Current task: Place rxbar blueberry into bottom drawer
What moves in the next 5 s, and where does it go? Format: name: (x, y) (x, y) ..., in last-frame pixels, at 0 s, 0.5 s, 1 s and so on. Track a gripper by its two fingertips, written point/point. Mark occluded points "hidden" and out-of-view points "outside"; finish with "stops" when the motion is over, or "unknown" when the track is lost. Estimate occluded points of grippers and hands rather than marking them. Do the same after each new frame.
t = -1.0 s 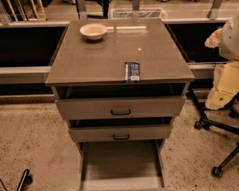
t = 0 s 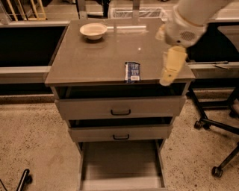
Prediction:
blue rxbar snack bar: (132, 72) (132, 72) (132, 72) (132, 72) (132, 73) (132, 74) (135, 75) (141, 87) (139, 109) (135, 120) (136, 122)
robot gripper with yellow fingers: (164, 84)/(157, 37) (149, 82)/(143, 40) (140, 82)/(135, 48) (133, 83)/(131, 56) (129, 82)/(127, 63) (130, 82)/(128, 66) (132, 82)/(131, 67) (136, 95)/(138, 77) (131, 116)/(136, 97) (128, 126)/(131, 108) (130, 128)/(132, 110)

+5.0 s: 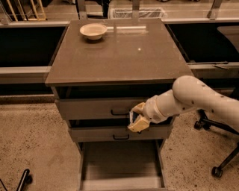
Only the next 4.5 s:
blue rxbar snack bar: (136, 122) (143, 131) (150, 147) (146, 156) (136, 164) (137, 162) (136, 162) (134, 162) (131, 163) (131, 162)
robot gripper with yellow fingers: (130, 128)/(132, 110) (137, 138)/(139, 121) (145, 152)/(147, 136) (140, 161)/(142, 147) (130, 170)/(133, 156) (131, 167)/(134, 153) (130, 168)/(133, 153) (129, 168)/(132, 154) (127, 169)/(130, 154) (126, 169)/(129, 154)

